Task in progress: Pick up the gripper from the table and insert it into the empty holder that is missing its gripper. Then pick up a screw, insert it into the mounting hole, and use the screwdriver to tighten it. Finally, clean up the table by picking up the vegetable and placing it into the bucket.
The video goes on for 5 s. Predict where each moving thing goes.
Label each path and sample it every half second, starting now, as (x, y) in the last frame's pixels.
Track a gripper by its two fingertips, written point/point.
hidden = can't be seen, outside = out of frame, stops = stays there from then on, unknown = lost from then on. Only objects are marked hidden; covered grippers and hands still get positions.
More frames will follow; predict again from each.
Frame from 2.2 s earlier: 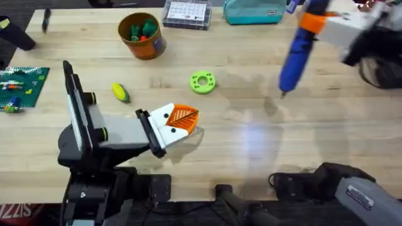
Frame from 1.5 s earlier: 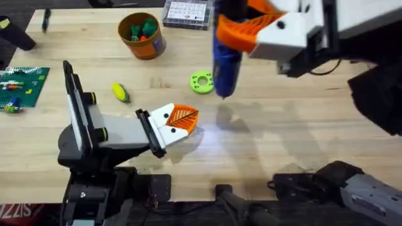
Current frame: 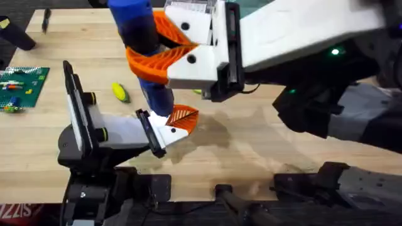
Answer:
blue electric screwdriver: (143, 50) (143, 53) (143, 55) (143, 56) (161, 50) (193, 41) (224, 32) (240, 34) (247, 43) (254, 52) (256, 55)
left gripper: (198, 110)/(199, 112) (198, 110)/(199, 112) (198, 110)/(199, 112) (198, 110)/(199, 112) (198, 110)/(199, 112) (198, 110)/(199, 112) (198, 110)/(199, 112) (197, 109)/(199, 113) (197, 109)/(200, 114) (196, 108)/(200, 116) (183, 91)/(204, 122)
right gripper: (127, 49)/(138, 17) (127, 51)/(138, 19) (127, 52)/(138, 22) (127, 53)/(137, 23) (143, 52)/(153, 23) (171, 49)/(179, 24) (199, 47)/(206, 24) (217, 52)/(222, 28) (229, 64)/(233, 34) (240, 75)/(243, 39) (257, 57)/(259, 26)

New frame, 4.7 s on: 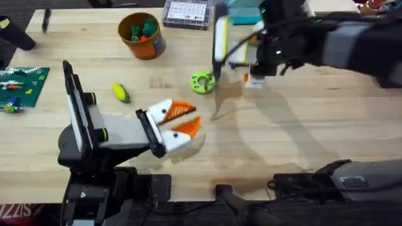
yellow toy corn: (121, 92) (121, 92) (121, 92) (121, 92) (121, 92) (121, 92) (119, 90) (117, 85) (119, 75) (126, 57) (133, 40)
left gripper: (195, 108)/(200, 117) (170, 83)/(196, 105) (130, 74)/(167, 71) (95, 74)/(139, 61) (90, 91)/(128, 75) (100, 106)/(130, 87) (107, 103)/(129, 88) (111, 93)/(125, 84) (115, 80)/(125, 74) (120, 61)/(132, 53) (124, 43)/(138, 33)
right gripper: (245, 79)/(247, 41) (282, 44)/(287, 20) (308, 34)/(316, 16) (300, 49)/(307, 30) (294, 58)/(301, 39) (290, 63)/(295, 47) (287, 65)/(291, 51) stops

